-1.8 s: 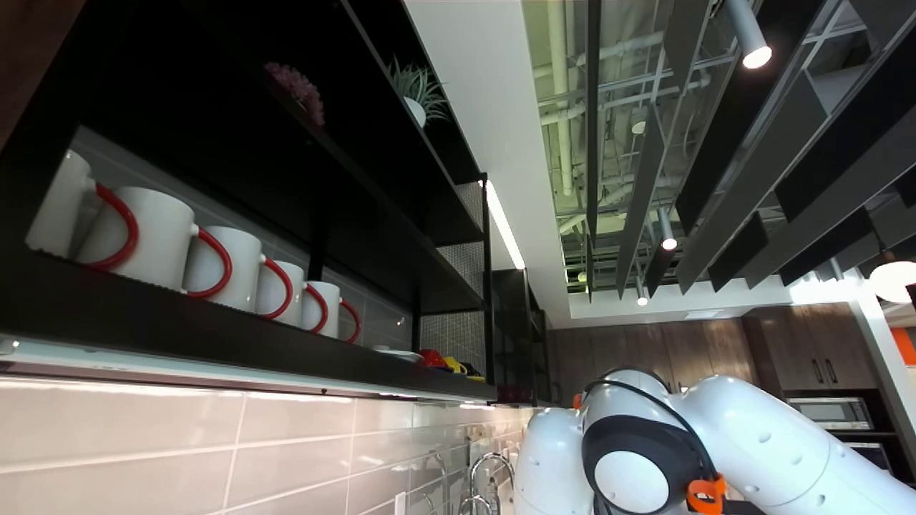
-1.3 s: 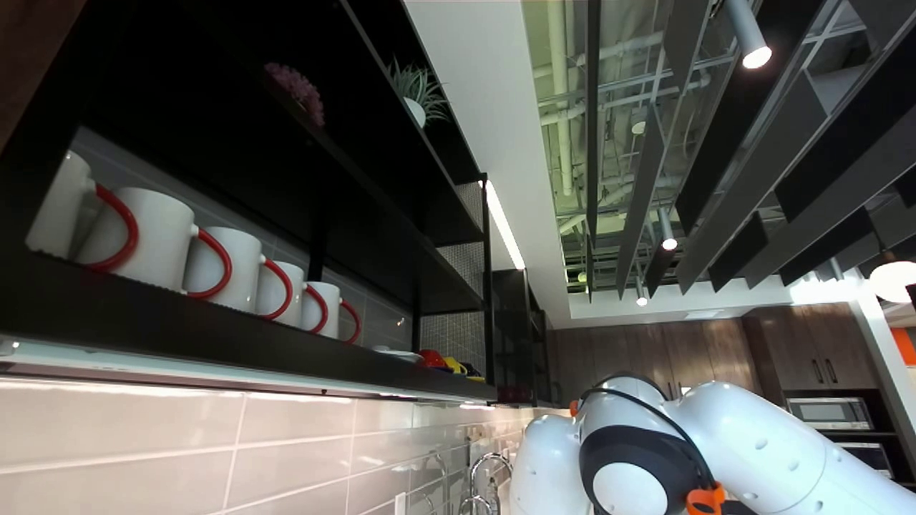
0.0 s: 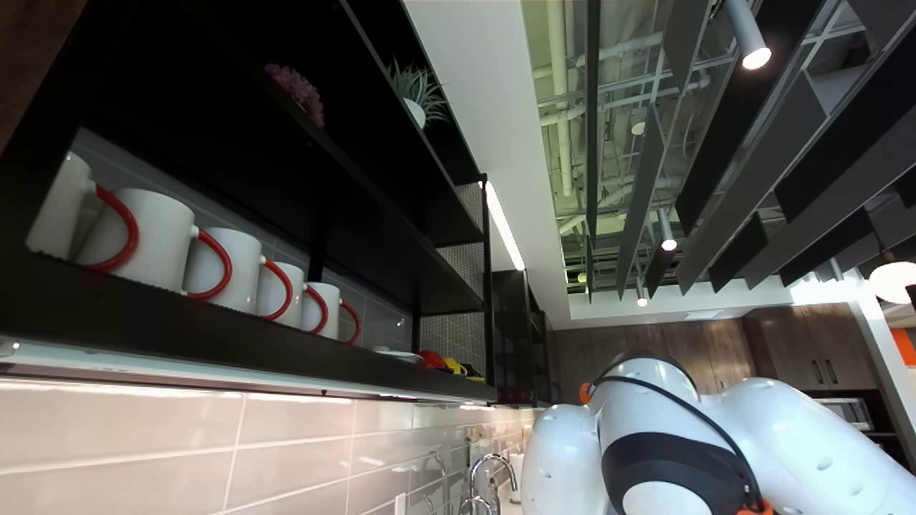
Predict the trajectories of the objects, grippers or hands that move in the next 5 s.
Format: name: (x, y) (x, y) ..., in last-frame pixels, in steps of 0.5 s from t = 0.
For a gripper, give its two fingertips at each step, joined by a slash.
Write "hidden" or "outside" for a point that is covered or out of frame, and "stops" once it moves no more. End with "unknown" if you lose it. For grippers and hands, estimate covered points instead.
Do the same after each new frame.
white plate: hidden hidden hidden (467, 514) (469, 496) (472, 473) (475, 451) (472, 418) (469, 386) (467, 355) (469, 341)
gripper: outside outside outside outside outside (490, 512)/outside (487, 485)/(486, 488) (482, 451)/(481, 454) (481, 448)/(480, 451) (473, 388)/(472, 391) (483, 360)/(482, 363)

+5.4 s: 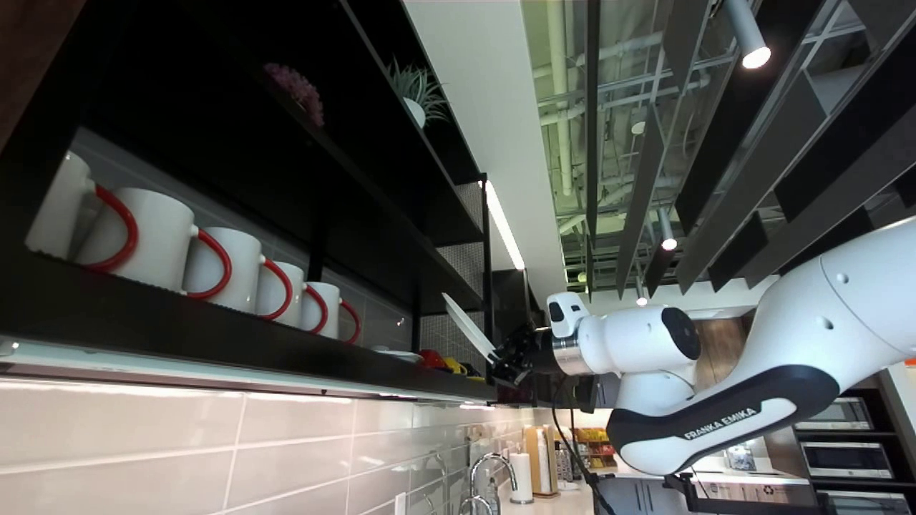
white plate: (471, 329) (463, 320) (451, 333) (444, 323) (438, 312) (435, 308) (430, 312) (420, 319) (417, 324) stops
gripper: (488, 357)/(487, 359) (483, 345)/(482, 348) (471, 356)/(471, 358) (450, 349)/(450, 351) (455, 326)/(455, 328) (465, 318)/(465, 320) (459, 318)/(460, 320) (453, 329)/(454, 331) stops

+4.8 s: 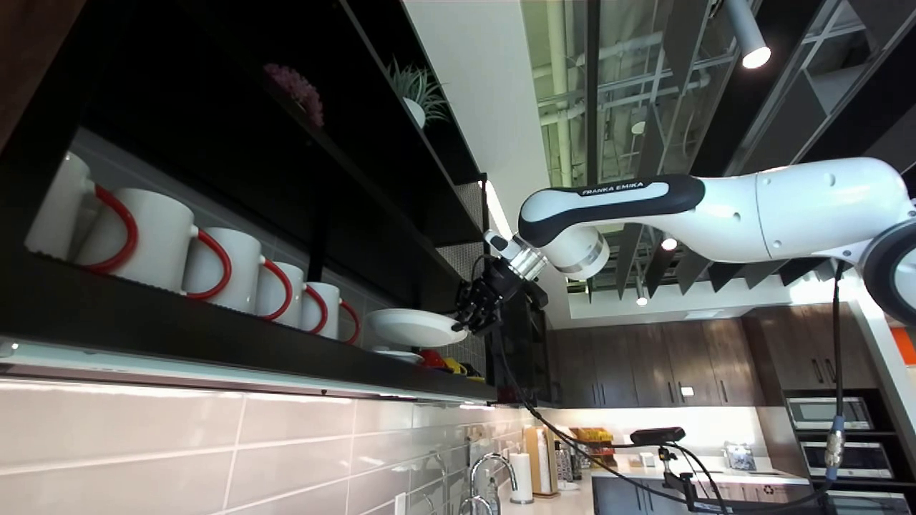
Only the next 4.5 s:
white plate: (417, 328) (410, 333) (401, 336) (393, 339) (386, 342) (382, 346) stops
gripper: (453, 331)/(454, 333) (446, 335)/(447, 337) (435, 336)/(437, 338) (423, 341)/(424, 342) (410, 348)/(411, 350) (403, 337)/(416, 352) (400, 318)/(424, 345) (407, 310)/(423, 334) (418, 299)/(423, 315) (452, 313)/(448, 320)

